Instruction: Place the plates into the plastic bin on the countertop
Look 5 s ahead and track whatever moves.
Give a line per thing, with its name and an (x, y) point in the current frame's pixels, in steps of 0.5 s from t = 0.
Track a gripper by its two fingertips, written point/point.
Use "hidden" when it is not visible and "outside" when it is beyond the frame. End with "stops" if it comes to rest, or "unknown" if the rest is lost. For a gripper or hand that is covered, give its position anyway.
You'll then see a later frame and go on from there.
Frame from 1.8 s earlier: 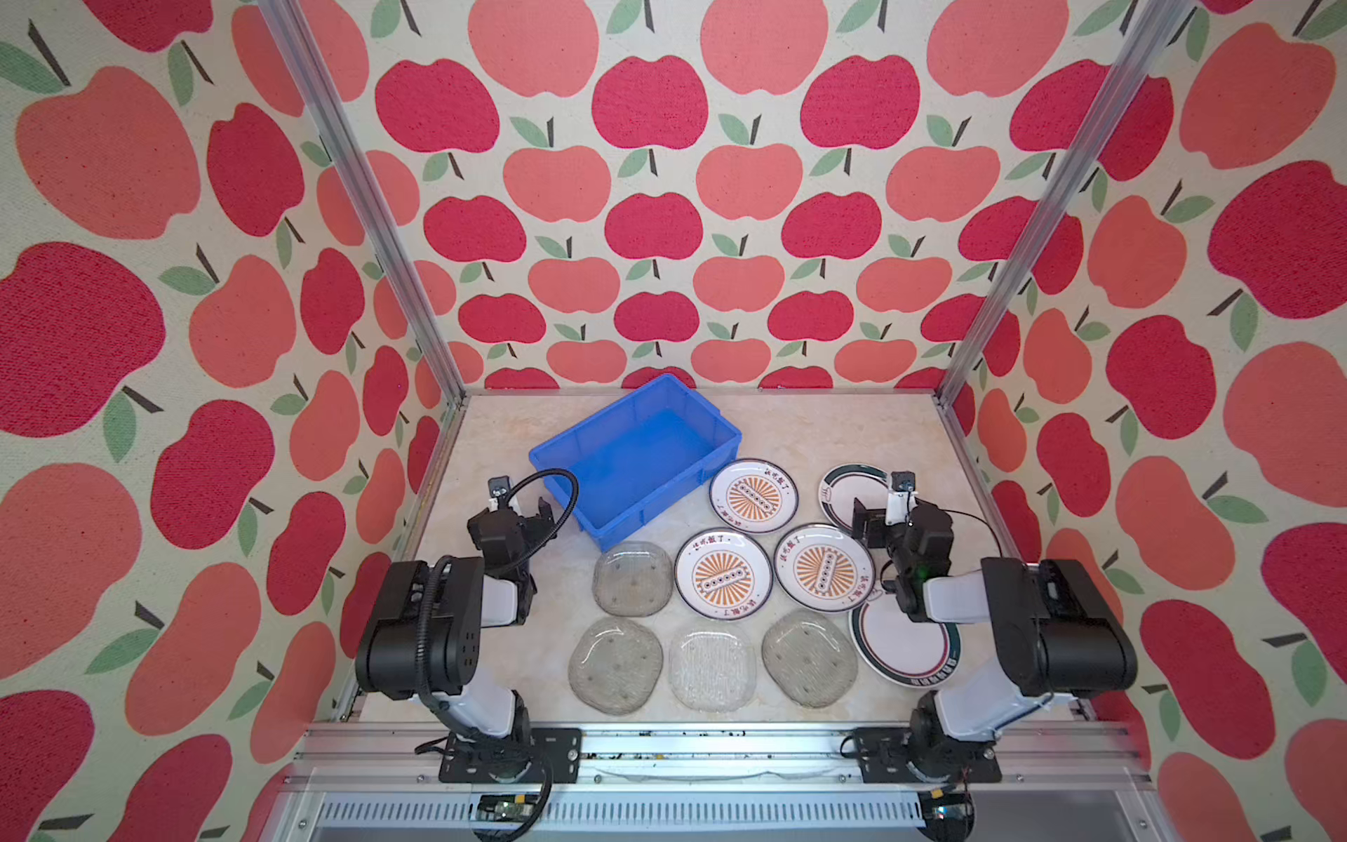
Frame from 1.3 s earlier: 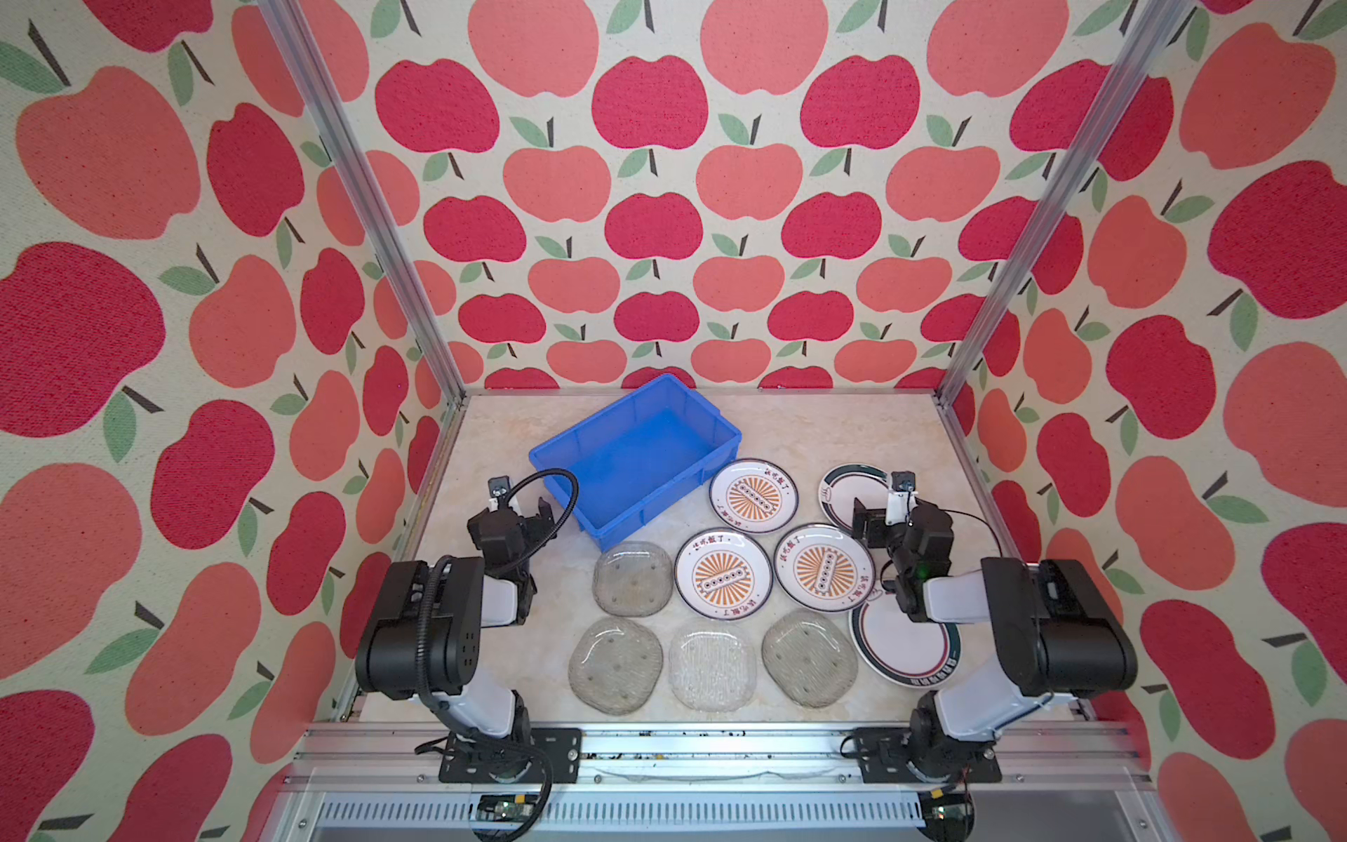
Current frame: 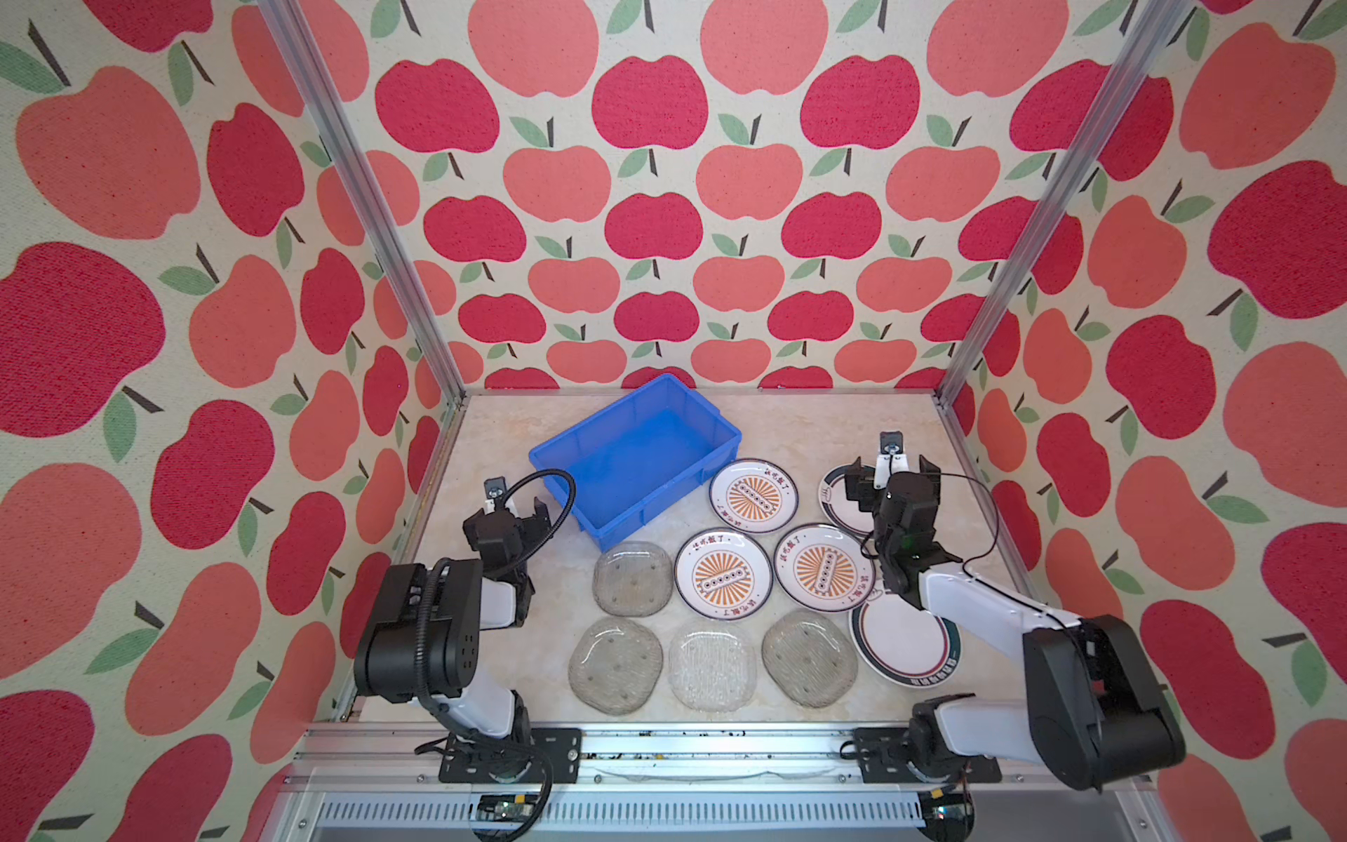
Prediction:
smoky glass plate: (633, 579) (633, 579) (633, 579) (633, 579) (633, 579) (633, 579) (633, 579) (636, 576) (645, 561) (648, 509) (655, 427)
robot's left gripper: (484, 511)/(535, 501) (444, 504)/(498, 480) (477, 559)/(526, 528) (565, 572)/(597, 553) (579, 589)/(599, 578) (581, 591)/(600, 581) (591, 590)/(602, 585) (596, 582)/(601, 580) (599, 570)/(600, 569) (604, 515)/(606, 514) (617, 436)/(618, 435)
robot's right gripper: (861, 460)/(919, 460) (834, 454)/(891, 451) (784, 478)/(834, 470) (747, 486)/(782, 477) (744, 490)/(776, 483) (746, 490)/(775, 483) (747, 488)/(775, 482) (748, 488)/(777, 482) (749, 485)/(778, 479) (750, 469)/(779, 465) (773, 428)/(804, 429)

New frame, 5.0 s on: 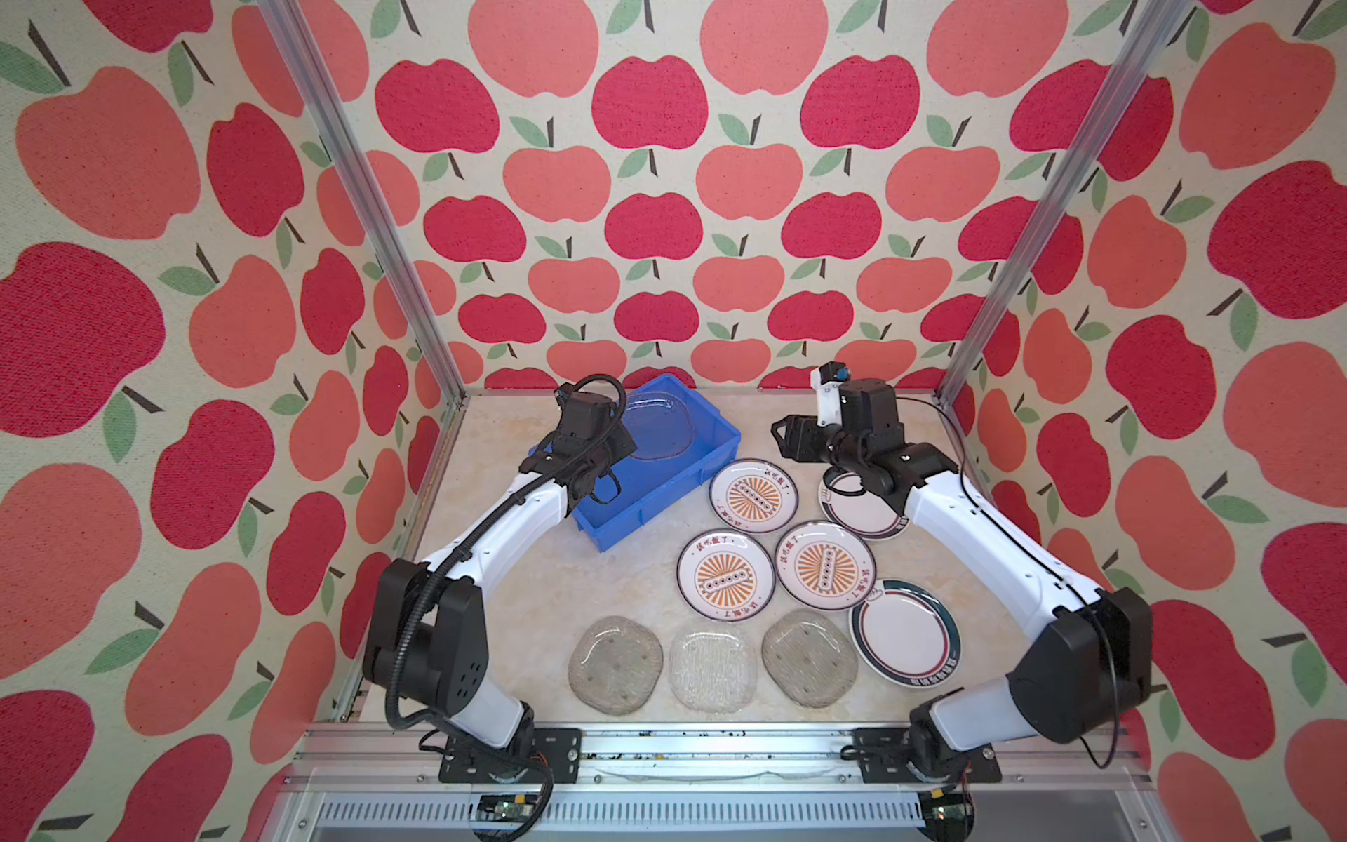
robot's left gripper: (617, 436)/(618, 435) (631, 430)/(632, 428) (639, 440)/(640, 438) (640, 451)/(641, 450) (642, 450)/(643, 449) (639, 455)/(648, 441) (618, 422)/(654, 392) (637, 440)/(687, 431) (665, 544)/(693, 540) (667, 579)/(688, 574) (660, 596)/(681, 586)
robot's right gripper: (773, 428)/(804, 429) (781, 433)/(813, 436) (796, 439)/(827, 445) (796, 438)/(826, 444) (794, 437)/(825, 444) (793, 437)/(825, 445) (787, 430)/(820, 435) (777, 481)/(807, 484) (765, 500)/(792, 503) stops

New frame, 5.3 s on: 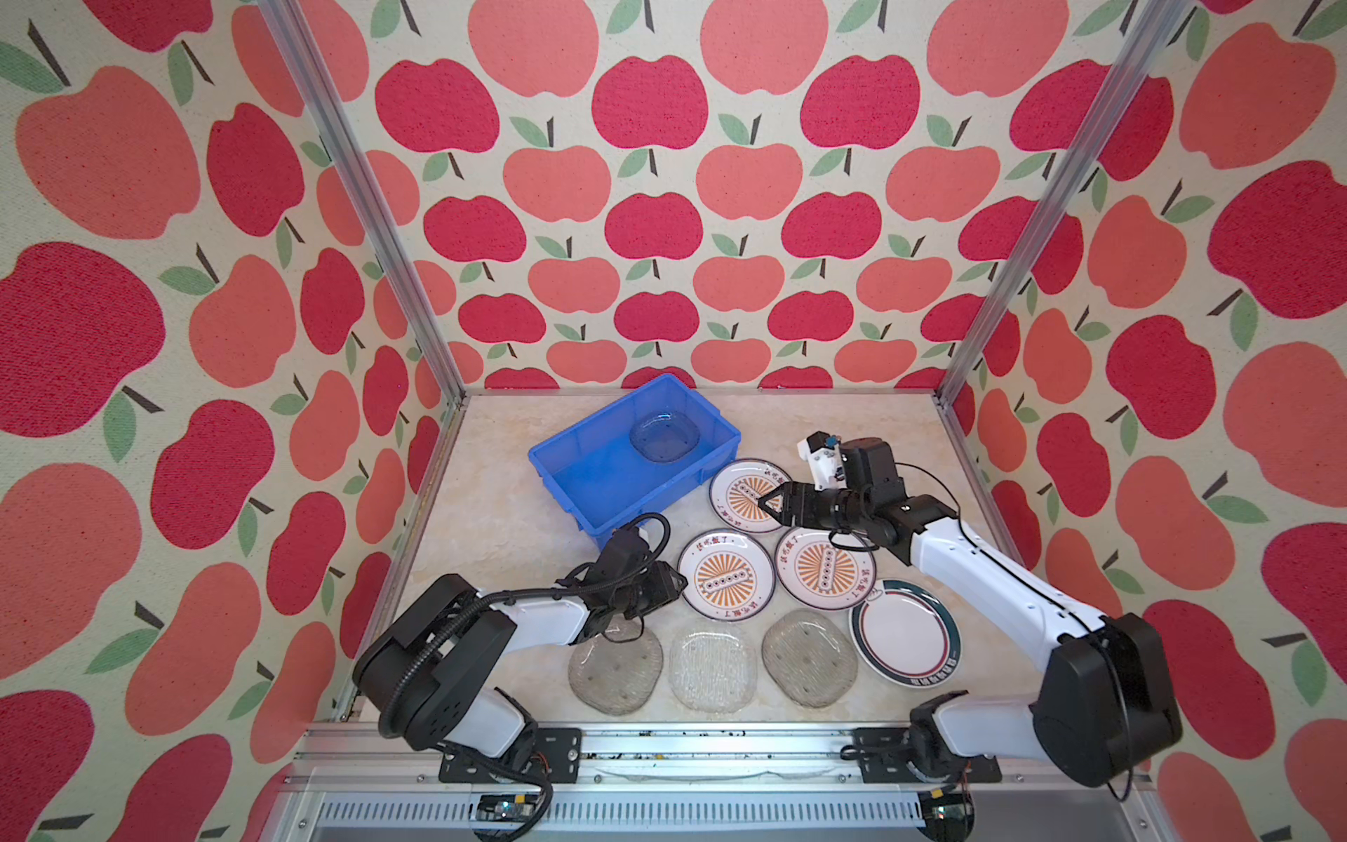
white plate with orange sunburst: (724, 575) (724, 575) (724, 575) (722, 573) (716, 560) (693, 533) (663, 508) (649, 495) (634, 475) (617, 452) (617, 450)
robot's left gripper: (669, 590)/(686, 581) (680, 580)/(690, 573) (681, 580)/(686, 577) (683, 577)/(685, 575) (671, 566)/(673, 565) (646, 533)/(648, 532) (614, 519)/(616, 517) (608, 514)/(610, 513) (597, 504)/(598, 502) (542, 514)/(565, 479) (531, 524)/(555, 489)
robot's right gripper: (760, 503)/(786, 506) (759, 505)/(785, 508) (759, 506)/(785, 509) (759, 504)/(784, 507) (757, 503)/(782, 506) (751, 487)/(768, 489) (720, 496)/(737, 497) (700, 488)/(714, 489) (685, 470)/(686, 471) (656, 427)/(657, 428) (656, 438)/(658, 438)

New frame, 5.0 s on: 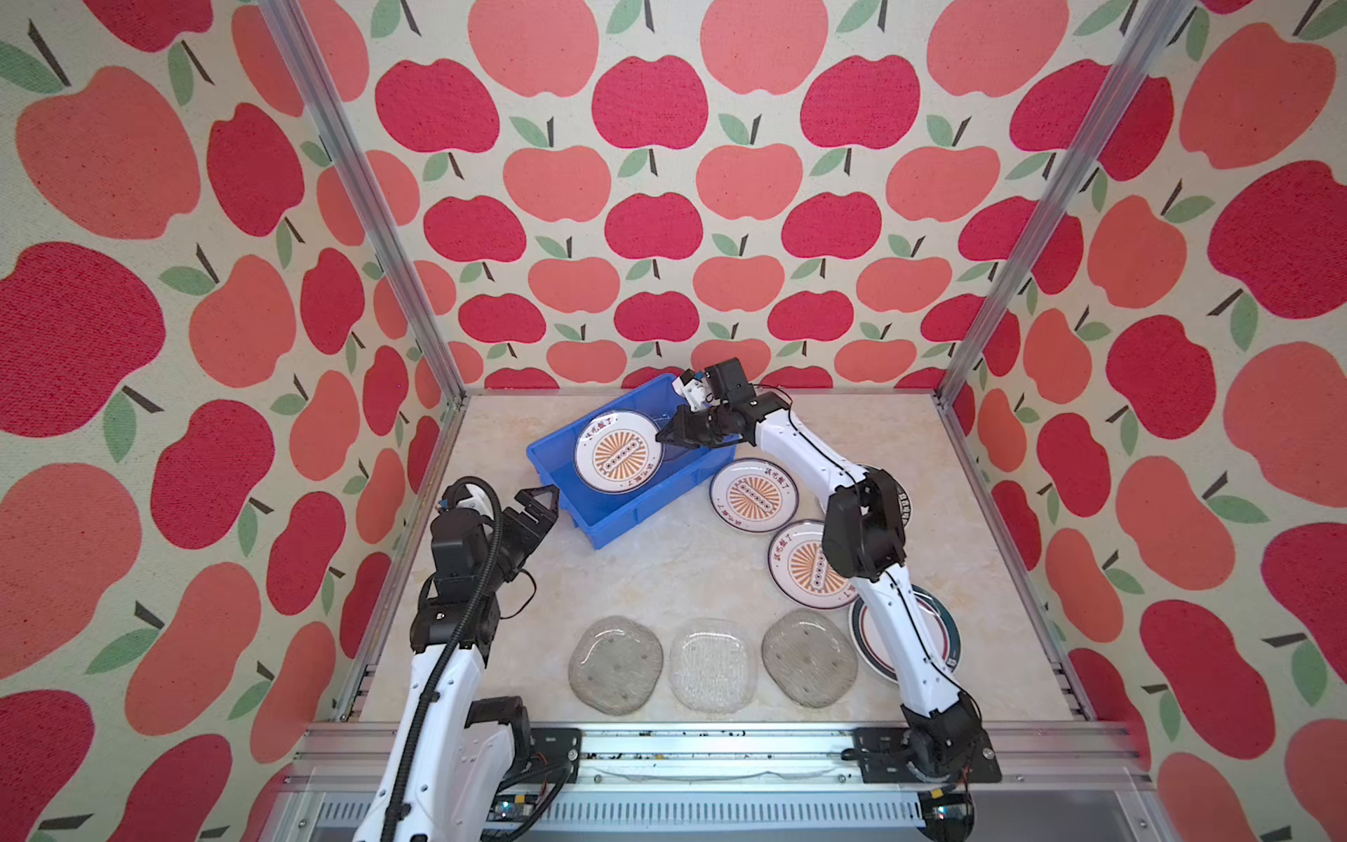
white plate with orange sunburst: (617, 450) (608, 463) (604, 469) stops
robot's left gripper: (531, 524)/(555, 489) (531, 532)/(557, 496) (532, 537)/(559, 500) (531, 536)/(558, 500) (530, 536)/(557, 499) (533, 535)/(560, 501) (589, 531)/(630, 519) (578, 588)/(621, 572) (565, 599)/(603, 576) (564, 608)/(601, 583) (562, 610)/(599, 583)
robot's right gripper: (656, 438)/(658, 438) (645, 448)/(646, 448) (641, 448)/(643, 448) (633, 459)/(637, 459) (631, 458)/(643, 460) (633, 452)/(645, 453) (688, 396)/(700, 396) (682, 527)/(693, 521) (647, 633)/(658, 624) (648, 641)/(657, 633) (648, 643)/(654, 638)

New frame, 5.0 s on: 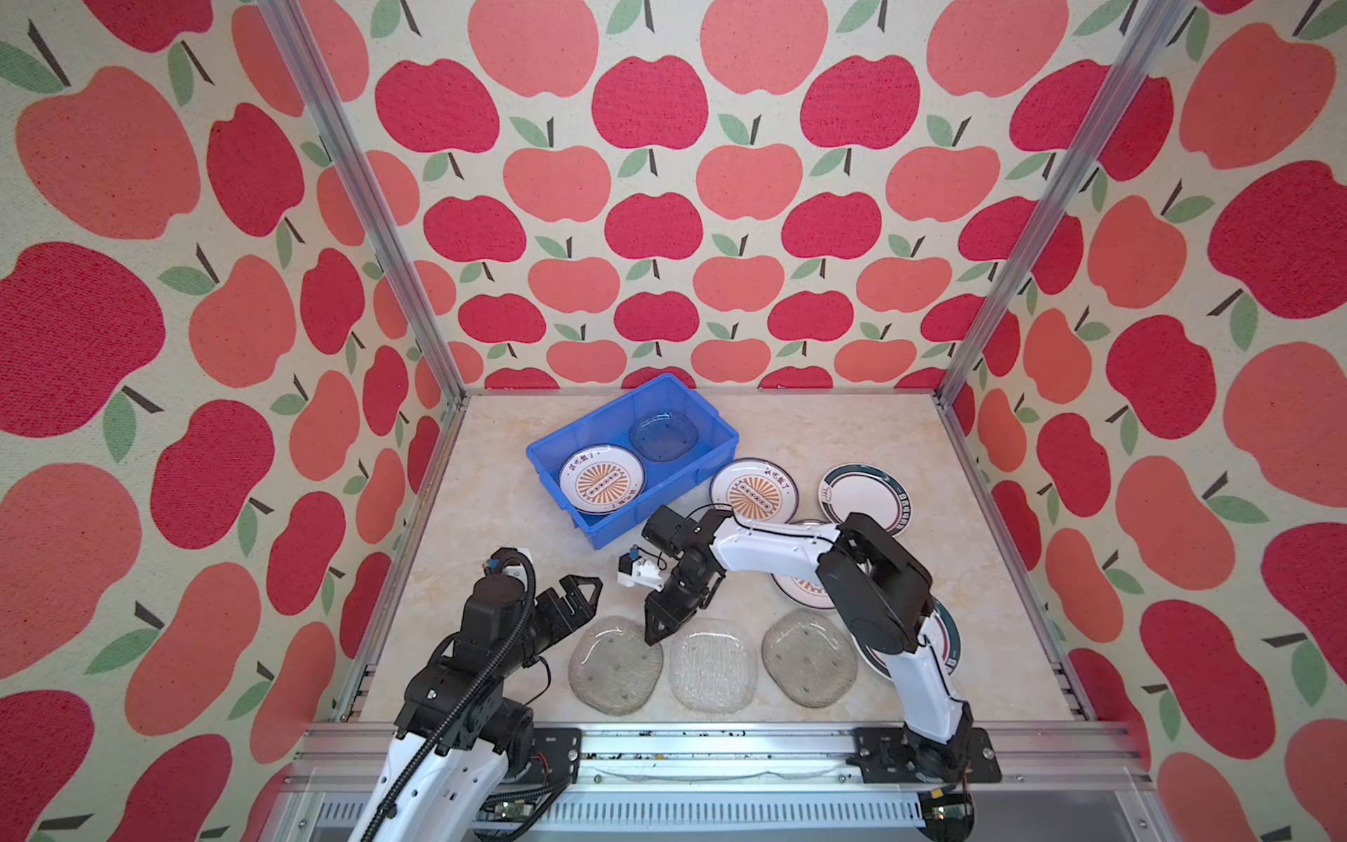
smoky glass plate: (615, 665) (615, 665) (622, 632) (643, 543) (654, 513) (646, 503) (644, 503) (644, 453) (656, 427) stops
robot's left gripper: (562, 609)/(599, 583) (560, 610)/(598, 583) (553, 605)/(592, 576) (557, 553)/(595, 532) (589, 519)/(612, 506) (603, 519)/(615, 513) (611, 515)/(612, 514) (608, 466)/(610, 465) (620, 429)/(621, 428) (633, 433)/(635, 432) (636, 441)/(638, 440)
robot's right gripper: (648, 643)/(655, 638) (648, 645)/(651, 643) (648, 630)/(649, 630) (686, 528)/(688, 527) (693, 510)/(695, 510) (685, 502)/(687, 502) (686, 503)/(687, 503) (707, 454)/(727, 456) (748, 418)/(766, 425) stops

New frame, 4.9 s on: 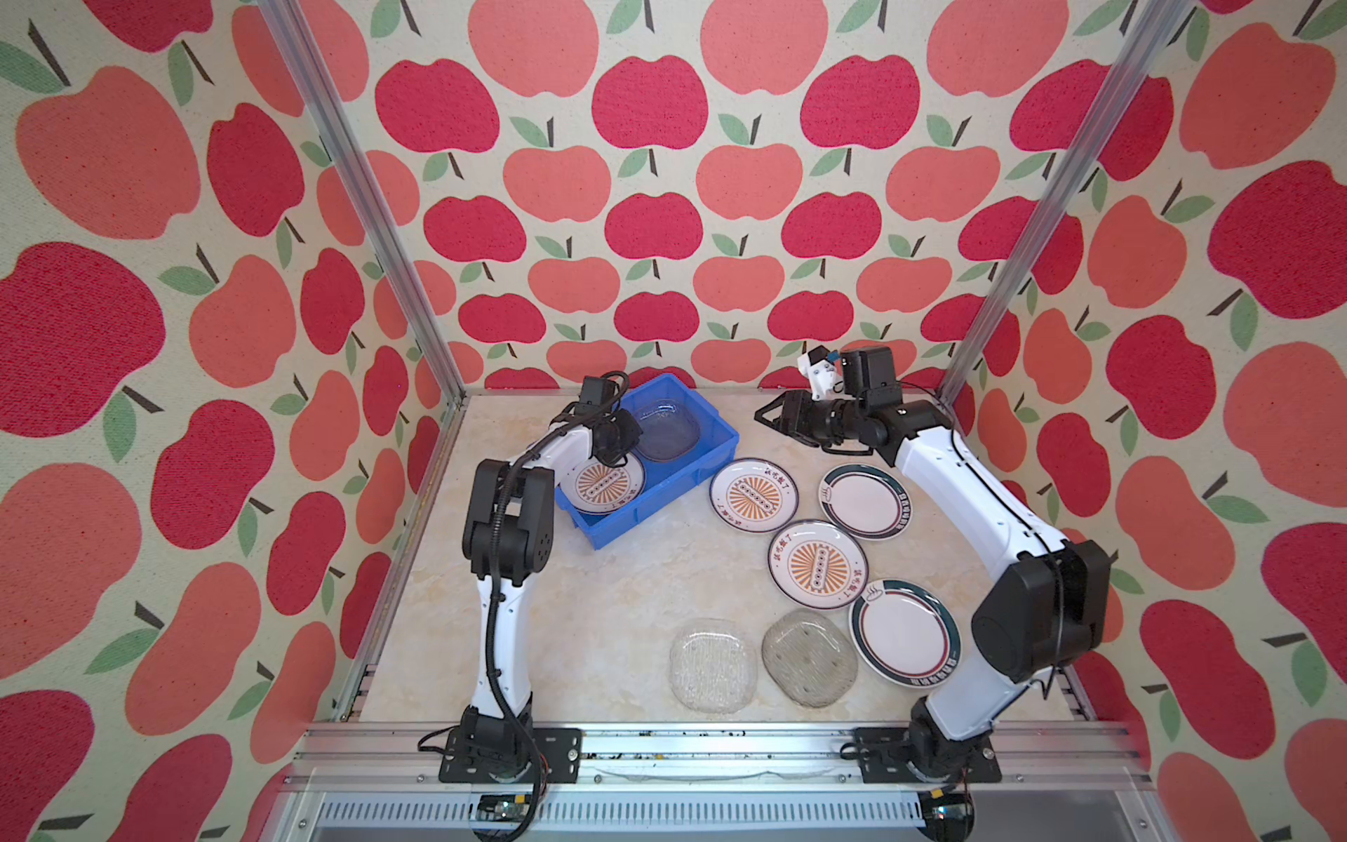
clear glass plate: (714, 665) (714, 665) (714, 665) (714, 665) (714, 665) (714, 665) (714, 665) (714, 665) (714, 663) (715, 657) (704, 570)
robot's left gripper: (636, 440)/(638, 439) (636, 439)/(637, 437) (632, 442)/(640, 434) (619, 430)/(646, 407) (624, 414)/(664, 395) (651, 577)/(694, 580) (660, 632)/(691, 629) (662, 653)/(683, 647) (667, 659)/(681, 655) (673, 661)/(675, 660) (661, 581)/(663, 580)
robot's right gripper: (756, 416)/(773, 424) (756, 414)/(772, 422) (755, 414)/(771, 423) (754, 415)/(770, 423) (737, 475)/(761, 479) (740, 565)/(759, 562) (742, 565)/(759, 564) (741, 567)/(759, 566) (741, 566)/(758, 565) (740, 565)/(757, 564) (766, 514)/(783, 517)

